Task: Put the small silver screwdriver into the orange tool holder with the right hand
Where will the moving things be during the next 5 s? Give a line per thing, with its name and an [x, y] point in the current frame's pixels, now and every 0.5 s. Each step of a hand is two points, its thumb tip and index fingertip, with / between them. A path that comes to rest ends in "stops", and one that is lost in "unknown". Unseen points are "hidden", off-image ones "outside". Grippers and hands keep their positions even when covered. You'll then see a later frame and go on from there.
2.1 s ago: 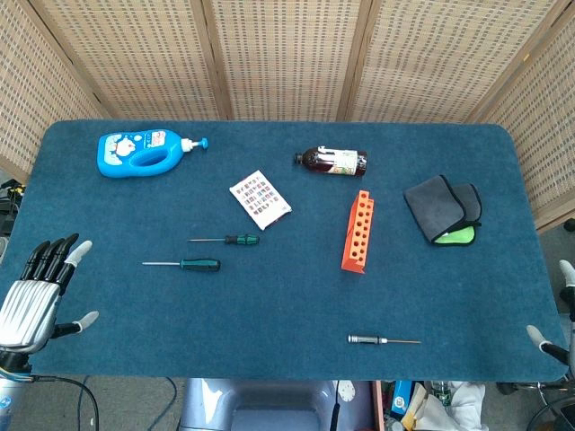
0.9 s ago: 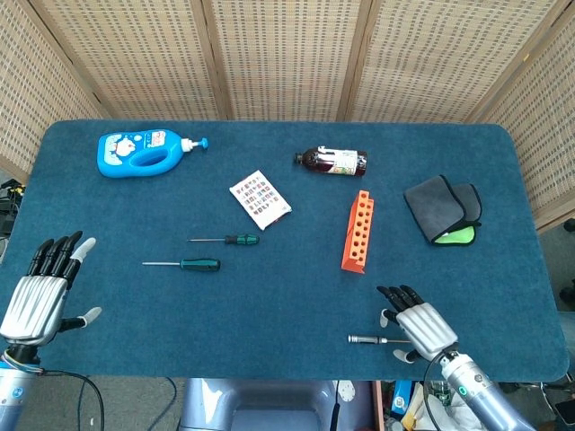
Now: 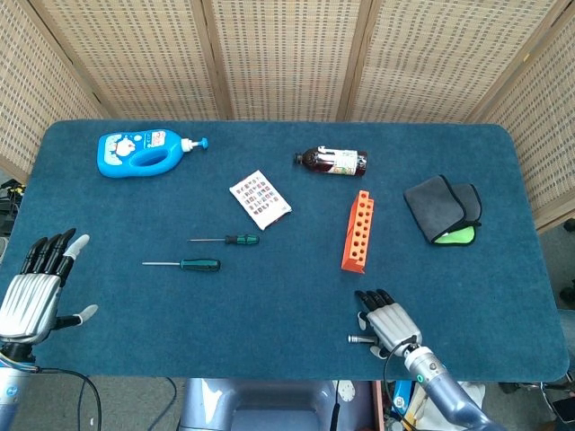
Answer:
small silver screwdriver: [384, 339] [383, 339] [378, 334] [370, 315] [365, 266] [351, 228] [345, 224] [344, 225] [347, 226] stops
right robot hand: [371, 348]/[364, 329] [370, 346]/[365, 331] [368, 344]/[363, 335] [363, 324]/[358, 315] [362, 271]/[358, 258] [348, 232]/[349, 216] [341, 229]/[344, 212] [340, 229]/[342, 213] [343, 230]/[347, 214] [346, 232]/[349, 215] [349, 232]/[351, 215]

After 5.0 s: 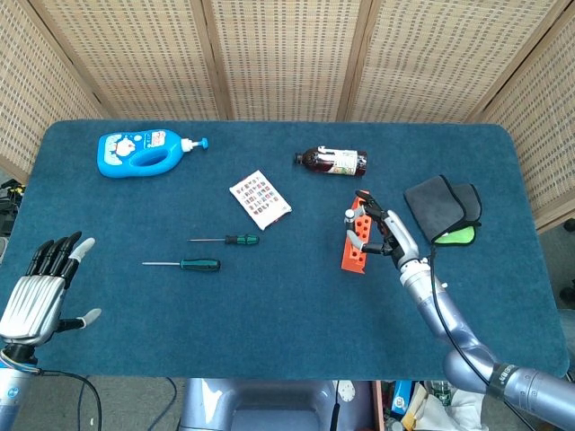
small silver screwdriver: [350, 228] [353, 231] [358, 237] [361, 244] [358, 250] stops
right robot hand: [349, 232]/[351, 215] [352, 233]/[355, 217] [356, 240]/[360, 224] [361, 246]/[358, 235] [358, 251]/[357, 240] [358, 252]/[356, 241] [358, 254]/[356, 243] stops

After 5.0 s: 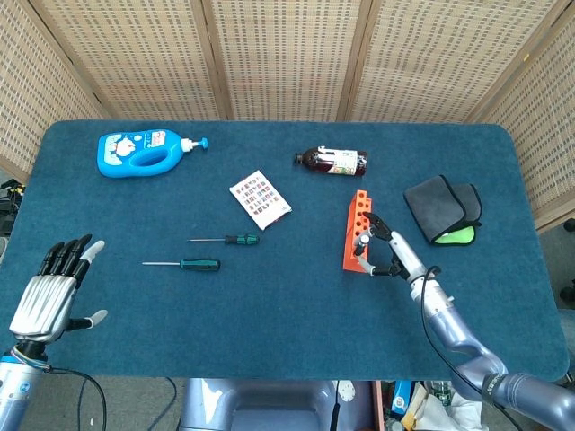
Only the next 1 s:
right robot hand: [358, 258]/[355, 242] [357, 268]/[355, 233] [370, 268]/[378, 203]

